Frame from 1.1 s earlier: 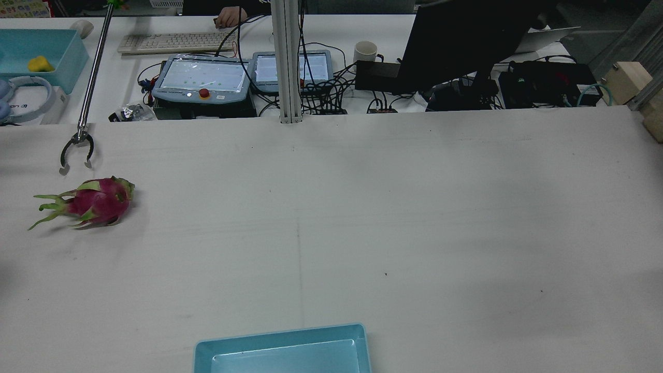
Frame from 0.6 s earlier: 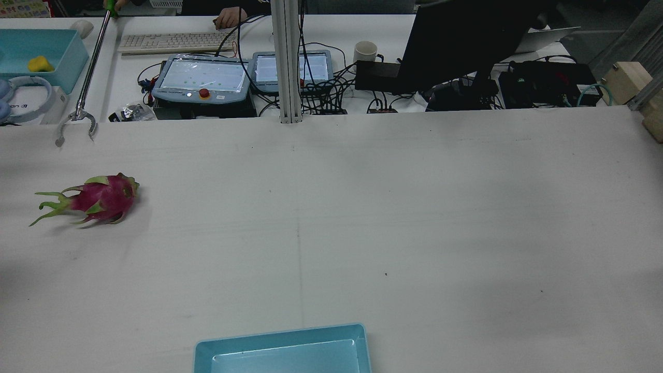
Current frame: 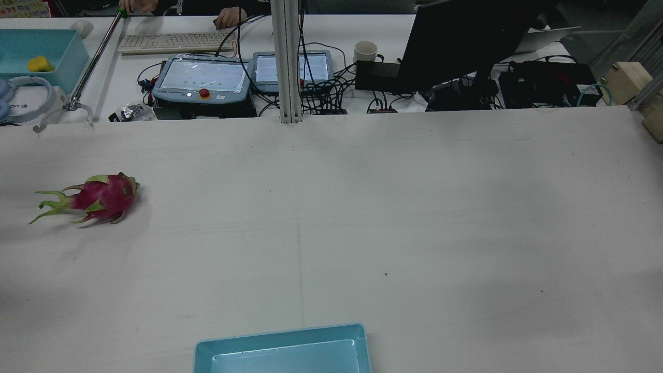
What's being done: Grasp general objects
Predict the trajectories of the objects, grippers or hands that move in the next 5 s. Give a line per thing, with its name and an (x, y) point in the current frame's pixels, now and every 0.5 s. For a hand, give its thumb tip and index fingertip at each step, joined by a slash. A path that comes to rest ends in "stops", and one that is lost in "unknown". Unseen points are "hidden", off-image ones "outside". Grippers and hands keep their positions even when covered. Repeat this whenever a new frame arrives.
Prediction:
pink dragon fruit: (101, 197) (101, 197) (101, 197) (101, 197) (101, 197) (101, 197) (101, 198) (103, 202) (108, 199) (125, 194) (149, 213)
white five-fingered robot hand: outside (50, 171)/(67, 106) (96, 199)/(104, 143) (115, 217)/(122, 163) (115, 221)/(123, 167) (113, 221)/(119, 168) (113, 221)/(114, 173) (112, 223)/(107, 179) (118, 220)/(109, 177) (136, 214)/(130, 170) (154, 237)/(162, 187)
human hand on the left: (131, 9)/(122, 10) (201, 25)/(195, 31) outside outside outside outside outside outside outside outside outside

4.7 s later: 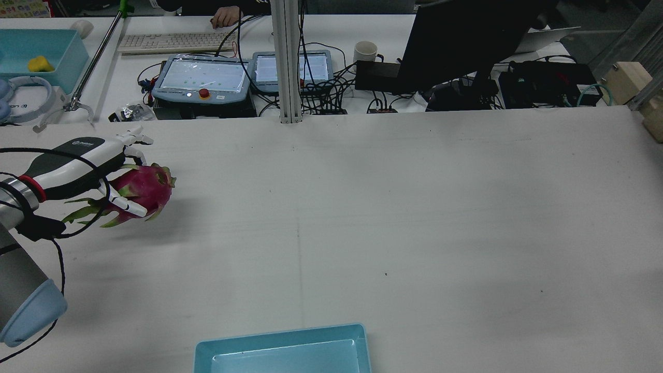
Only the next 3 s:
pink dragon fruit: (136, 193) (160, 230) (183, 266) (210, 309) (246, 366) (256, 371) hidden
white five-fingered robot hand: (146, 213)/(144, 168) (159, 256)/(175, 202) (173, 298)/(206, 236) (188, 340)/(239, 278) (214, 372)/(275, 350) (232, 372)/(301, 357) (236, 372)/(334, 329)

